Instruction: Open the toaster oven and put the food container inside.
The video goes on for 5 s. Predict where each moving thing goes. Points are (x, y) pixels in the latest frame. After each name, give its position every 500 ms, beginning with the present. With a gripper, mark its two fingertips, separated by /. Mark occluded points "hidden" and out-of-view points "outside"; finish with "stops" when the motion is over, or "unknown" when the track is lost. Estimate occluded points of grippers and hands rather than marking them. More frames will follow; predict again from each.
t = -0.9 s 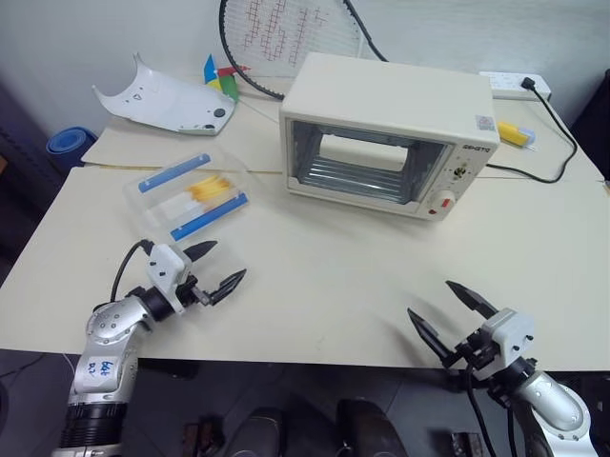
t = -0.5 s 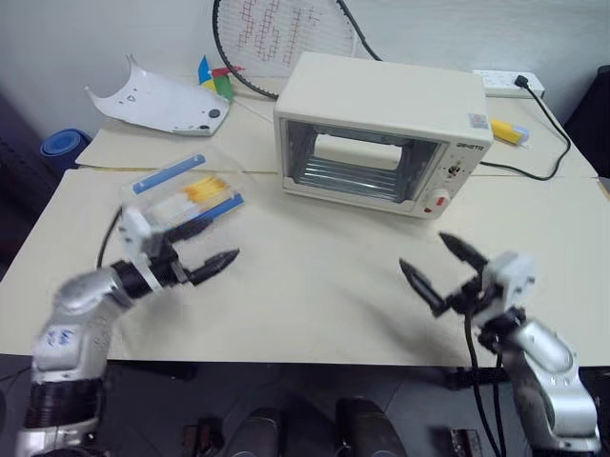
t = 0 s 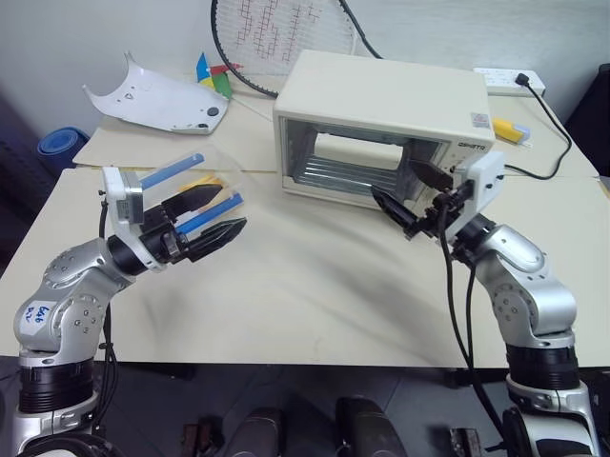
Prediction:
glass toaster oven door: (358, 163) (350, 175) (343, 209) (340, 220) (337, 230) (335, 235) stops
clear food container with blue clips: (181, 195) (179, 194) (179, 194) (179, 194) (179, 194) (179, 195) (177, 196) (168, 203) (181, 207) (227, 204) (279, 207)
left gripper: (223, 187)/(247, 220) (226, 188)/(251, 220) (269, 163)/(271, 166) (257, 195)/(265, 204) (246, 226)/(260, 242) (169, 234)/(193, 246) (140, 211)/(145, 217) (136, 216)/(138, 221) (147, 201)/(149, 204) (188, 180)/(191, 183) (230, 165)/(234, 169)
right gripper: (371, 188)/(408, 161) (344, 225)/(383, 194) (341, 274)/(372, 236) (367, 277)/(399, 239) (392, 280)/(426, 241) (386, 275)/(417, 234) (373, 266)/(401, 223) (366, 265)/(395, 222) (377, 274)/(407, 233) (390, 279)/(422, 240) (398, 278)/(433, 240)

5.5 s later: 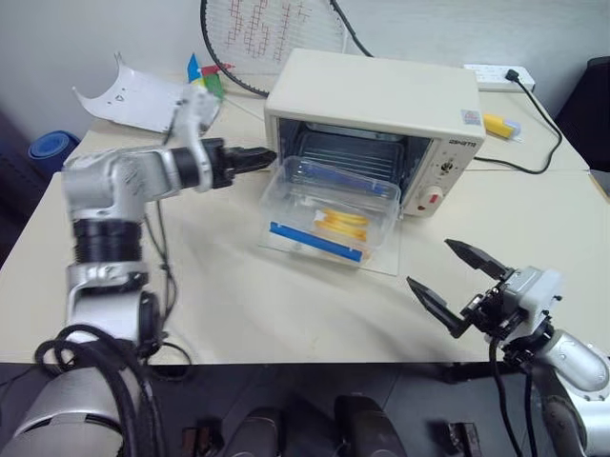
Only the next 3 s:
glass toaster oven door: (332, 235) (341, 236) (337, 235) (330, 235) (333, 235) (348, 190) (361, 163)
clear food container with blue clips: (330, 209) (343, 209) (351, 174) (348, 161) (352, 160) (356, 161) (360, 162)
left gripper: (273, 150)/(277, 155) (280, 224)/(284, 228) (307, 200)/(309, 204) (283, 189)/(292, 202) (256, 219)/(259, 255) (214, 230)/(224, 271) (193, 233)/(212, 269)
right gripper: (407, 277)/(444, 240) (362, 271)/(370, 261) (363, 219)/(364, 215) (377, 216)/(379, 212) (401, 254)/(403, 250) (420, 222)/(423, 217) (422, 192)/(428, 185)

